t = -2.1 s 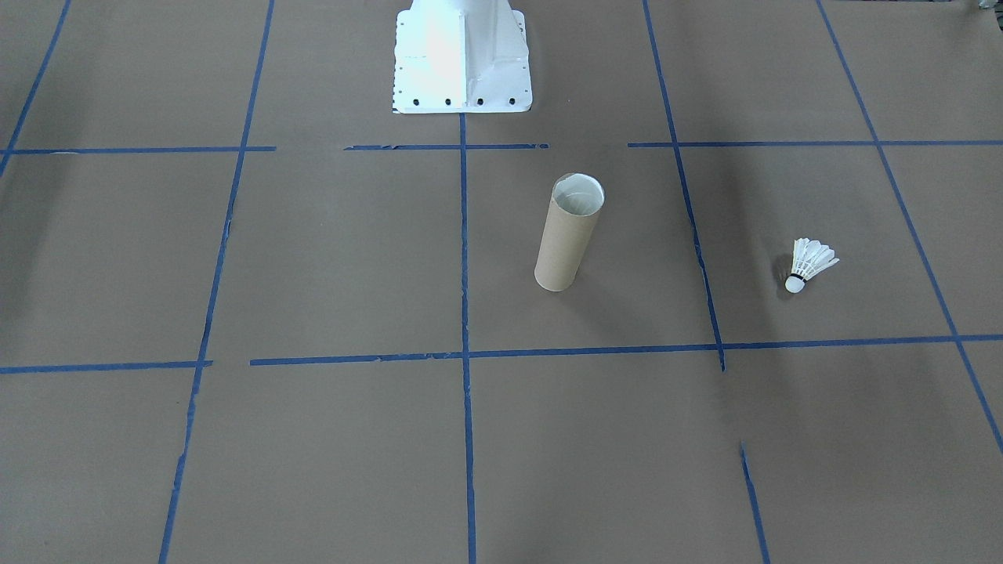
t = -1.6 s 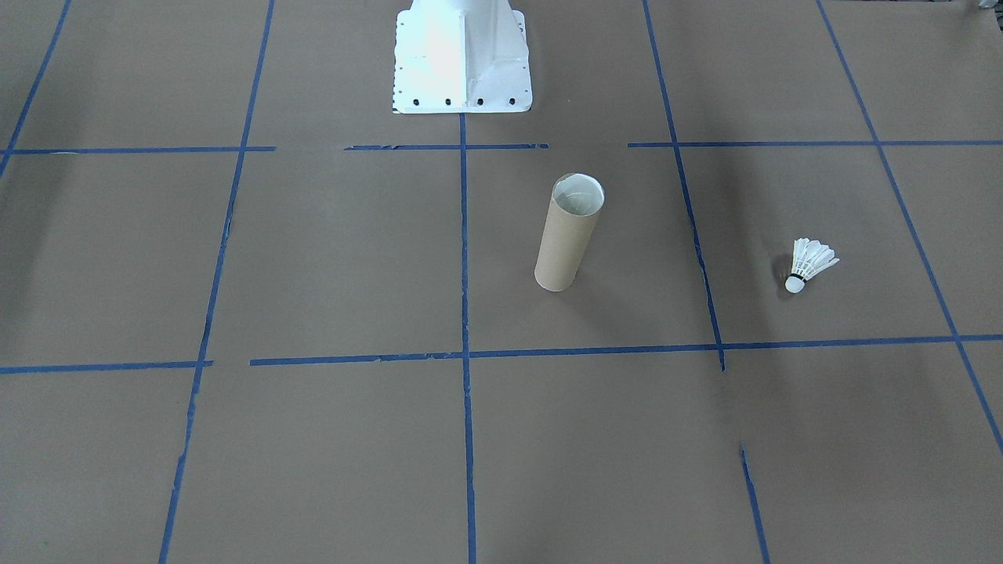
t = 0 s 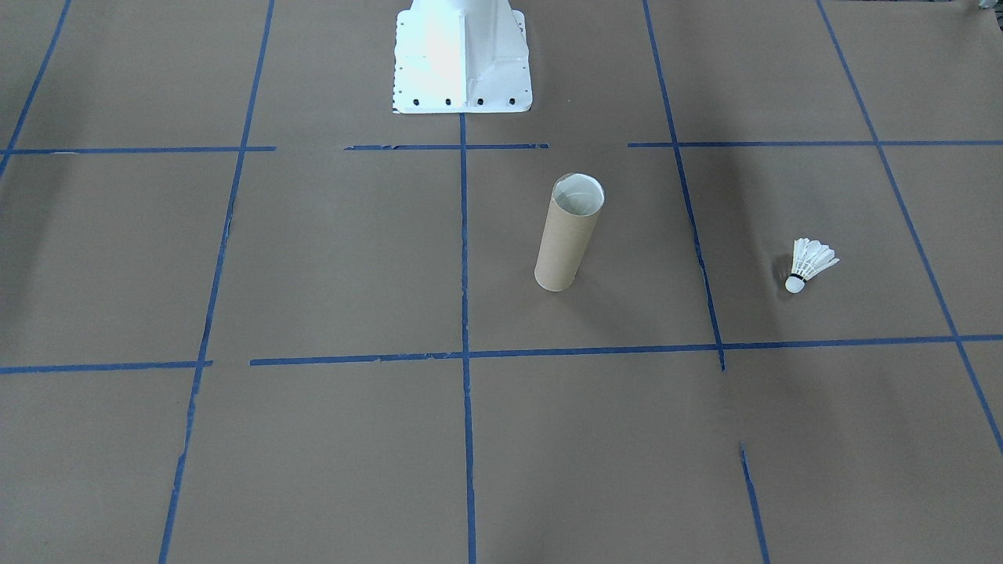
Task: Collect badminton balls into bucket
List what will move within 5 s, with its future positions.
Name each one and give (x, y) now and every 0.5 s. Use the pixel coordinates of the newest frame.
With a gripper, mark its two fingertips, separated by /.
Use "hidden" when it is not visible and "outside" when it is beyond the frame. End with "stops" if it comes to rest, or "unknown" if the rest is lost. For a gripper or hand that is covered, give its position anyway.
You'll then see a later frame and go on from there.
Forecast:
white feather shuttlecock: (809, 263) (809, 263) (809, 263) (809, 263) (809, 263) (809, 263) (809, 264) (809, 265) (799, 257) (783, 231) (766, 199)
black two-finger gripper: outside outside outside (877, 213)/(893, 211) (852, 229)/(863, 228) (827, 246)/(833, 244) (810, 258)/(813, 256) (807, 261)/(810, 260) (797, 254)/(800, 253) (780, 229)/(784, 227) (761, 198)/(766, 196)

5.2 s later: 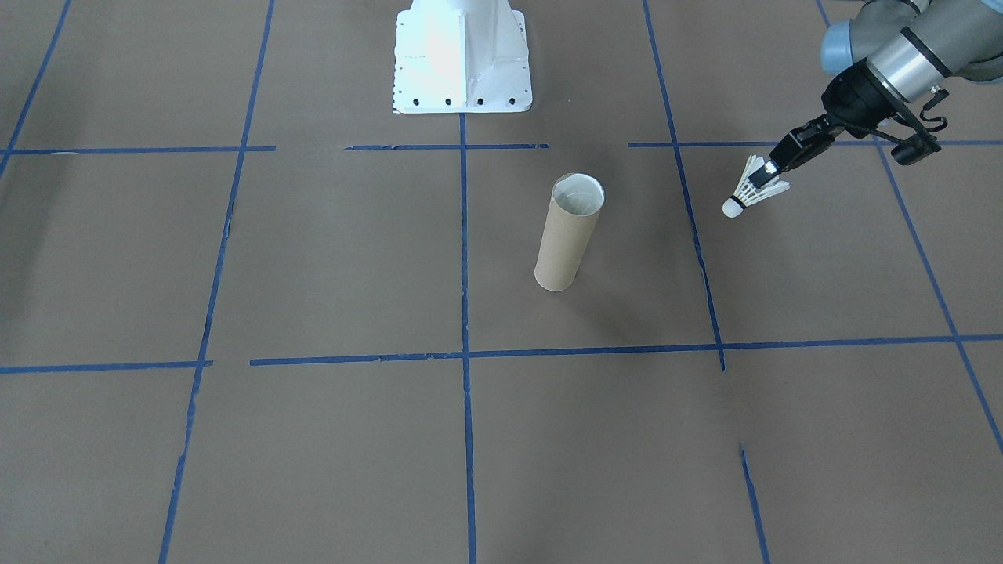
white feather shuttlecock: (757, 183) (749, 172) (741, 161) (737, 162) (720, 161) (675, 154) (631, 147) (595, 142) (595, 147) (592, 155) (585, 175)
black two-finger gripper: (752, 183)/(757, 180) (743, 168)/(748, 167) (733, 152)/(740, 153) (722, 150)/(729, 152) (700, 148)/(708, 149) (654, 144)/(662, 144) (608, 140)/(616, 140) (570, 137)/(578, 137) (570, 142)/(577, 142) (566, 147)/(580, 146) (551, 153)/(597, 147)

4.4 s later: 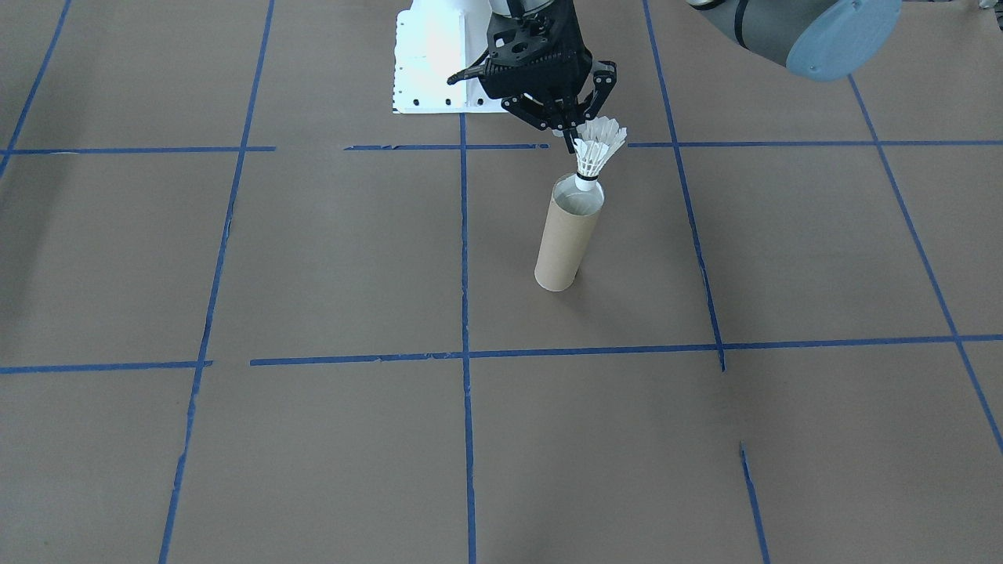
white feather shuttlecock: (594, 150) (586, 171) (579, 192) stops
black two-finger gripper: (569, 146)/(577, 146) (554, 152)/(593, 147) (540, 158)/(610, 148) (580, 183)/(667, 182) (662, 216)/(753, 228) (761, 238)/(841, 256) (861, 243)/(918, 260) (961, 249)/(996, 264) outside outside outside

